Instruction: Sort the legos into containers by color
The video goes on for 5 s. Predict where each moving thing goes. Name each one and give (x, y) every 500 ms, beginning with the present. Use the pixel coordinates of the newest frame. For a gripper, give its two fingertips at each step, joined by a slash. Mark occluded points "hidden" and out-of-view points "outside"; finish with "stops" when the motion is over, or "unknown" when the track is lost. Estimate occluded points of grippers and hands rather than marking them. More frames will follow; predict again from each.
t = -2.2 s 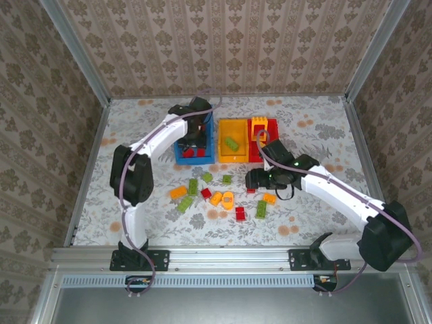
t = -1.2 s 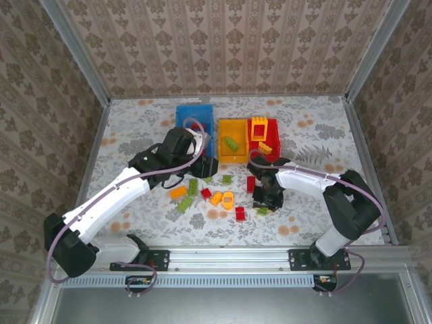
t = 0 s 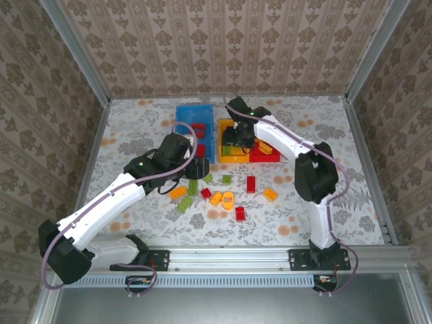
small red brick: (206, 194) (206, 194) (206, 194) hidden hidden hidden (191, 143) hidden hidden hidden hidden
orange rectangular brick: (271, 194) (271, 194) (271, 194) (271, 194) (271, 194) (271, 194) (271, 194) (271, 194) (272, 194) (272, 187) (263, 158)
robot's left gripper: (192, 165)/(206, 166) (194, 192)/(208, 190) (198, 196)/(210, 192) (202, 194)/(208, 192) (191, 149)/(198, 147) (191, 138)/(197, 138) (187, 142)/(199, 141) (196, 147)/(208, 147) (209, 169)/(221, 171) (213, 164)/(224, 166) (220, 148)/(231, 150)
robot's right gripper: (227, 144)/(240, 145) (236, 176)/(251, 175) (231, 185)/(244, 182) (231, 186)/(244, 183) (230, 175)/(244, 172) (229, 166)/(244, 164) (242, 161)/(258, 162) (266, 192)/(284, 195) (266, 197)/(282, 195) (270, 189)/(278, 188) (261, 135)/(269, 137)

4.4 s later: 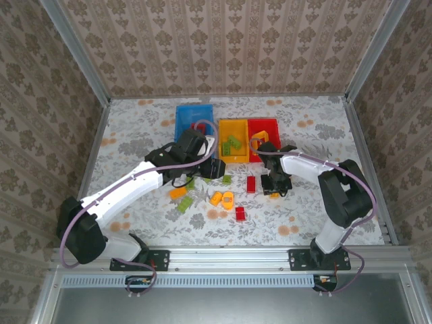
orange rectangular brick: (274, 193) (265, 164) (257, 142) (256, 146) (256, 146) hidden hidden hidden (256, 146) hidden hidden
long red brick: (251, 184) (251, 184) (251, 184) (251, 184) (250, 184) (248, 184) (246, 183) (224, 168) (192, 144) (194, 144) (199, 144)
robot's left gripper: (212, 167)/(223, 169) (220, 147)/(231, 149) (213, 160)/(225, 161) (187, 185)/(200, 185) (225, 189)/(237, 194) (241, 184)/(256, 190) (246, 186)/(253, 188) (220, 164)/(227, 165) (193, 141)/(199, 141) (190, 143)/(201, 144) (186, 152)/(198, 153)
robot's right gripper: (270, 193)/(277, 193) (264, 138)/(272, 139) (256, 135)/(270, 137) (245, 154)/(261, 153) (260, 171)/(277, 172) (283, 167)/(304, 171) (283, 170)/(303, 174) (264, 174)/(283, 173) (229, 164)/(246, 159) (227, 164)/(246, 159) (224, 184)/(241, 181)

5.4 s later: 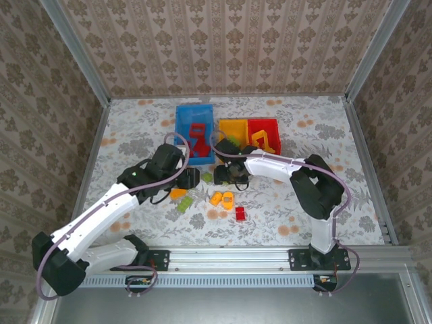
small green square brick: (227, 180) hidden hidden hidden (236, 134) stops
red stepped brick: (240, 214) (240, 214) (240, 214) (240, 214) (240, 214) (240, 214) (241, 216) (242, 217) (242, 219) (247, 214) (252, 208)
robot's left gripper: (184, 175)/(196, 176) (182, 172)/(195, 173) (191, 162)/(204, 163) (193, 163)/(205, 164) (190, 164)/(203, 165) (186, 172)/(200, 173) (219, 203)/(233, 207) (236, 212)/(254, 215) (231, 214)/(248, 218) (237, 223)/(249, 225) (240, 213)/(252, 215)
robot's right gripper: (220, 180)/(236, 180) (229, 176)/(234, 176) (230, 131)/(236, 131) (229, 126)/(237, 126) (223, 127)/(236, 127) (231, 147)/(245, 143) (255, 188)/(274, 184) (261, 195)/(281, 191) (261, 195)/(280, 191) stops

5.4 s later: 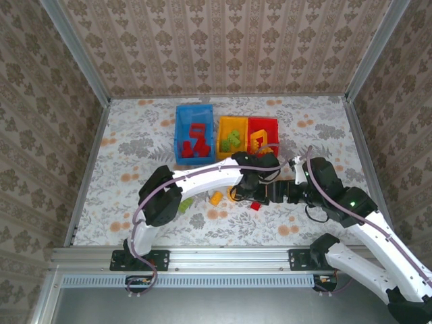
red stepped brick: (256, 204) (256, 204) (256, 204) hidden (191, 149) (192, 150) (194, 152) (194, 152) (194, 152) (194, 152) hidden
orange oval piece: (232, 193) (233, 193) (233, 193) (233, 193) (233, 193) (233, 193) (233, 193) (233, 193) (233, 193) (245, 184) (263, 139)
robot's left gripper: (246, 199)/(262, 203) (248, 203)/(263, 209) (252, 204)/(260, 208) (235, 179)/(243, 180) (189, 147)/(197, 147) (188, 152)/(199, 153) (184, 146)/(198, 145) (190, 169)/(204, 170) (190, 174)/(203, 175) (195, 174)/(208, 176) (216, 158)/(228, 160)
robot's right gripper: (268, 188)/(288, 186) (274, 191)/(294, 191) (275, 195)/(293, 196) (265, 196)/(283, 194) (226, 179)/(242, 171) (224, 168)/(242, 163) (228, 171)/(247, 169) (227, 194)/(245, 194) (226, 192)/(241, 193) (239, 182)/(249, 183) (258, 137)/(267, 139)

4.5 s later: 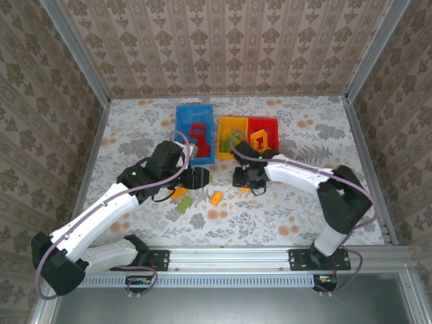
orange oval piece: (245, 184) (263, 139) (258, 137) (260, 138) (260, 138) (260, 138) (260, 138) (260, 138) hidden hidden (260, 138)
long light green brick: (185, 204) (185, 204) (185, 204) (185, 204) hidden (184, 204) hidden hidden (231, 146) (232, 147) (234, 149)
robot's left gripper: (195, 174)/(208, 176) (215, 158)/(228, 160) (214, 160)/(227, 162) (182, 195)/(197, 197) (174, 209)/(190, 212) (177, 205)/(191, 209) (186, 207)/(191, 208) (212, 161)/(218, 161) (227, 144)/(233, 145) (225, 144)/(237, 145) (189, 159)/(203, 160)
robot's right gripper: (238, 183)/(248, 184) (258, 138)/(267, 140) (253, 134)/(268, 136) (241, 160)/(259, 158) (220, 191)/(234, 185) (220, 190)/(234, 185) (219, 189)/(234, 185) (244, 151)/(260, 153) (245, 141)/(260, 146) (246, 145)/(261, 150) (213, 191)/(230, 189)

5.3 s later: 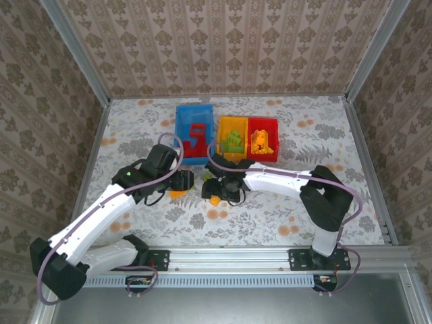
small rounded orange brick: (216, 198) (216, 199) (232, 178) (252, 151) (269, 130) stops
robot's left gripper: (176, 178)/(190, 179) (170, 186)/(184, 187) (176, 184)/(189, 185) (212, 160)/(225, 163) (230, 148)/(243, 151) (207, 156)/(221, 156) (171, 184)/(186, 179) (170, 188)/(185, 182) (200, 175)/(215, 175) (201, 176)/(215, 180) (204, 177)/(216, 182)
robot's right gripper: (207, 196)/(226, 199) (212, 199)/(227, 203) (223, 190)/(229, 192) (263, 135)/(269, 137) (263, 129)/(276, 131) (268, 133)/(287, 136) (236, 187)/(253, 181) (226, 190)/(242, 181) (230, 181)/(245, 174) (233, 178)/(249, 173) (233, 178)/(250, 172)

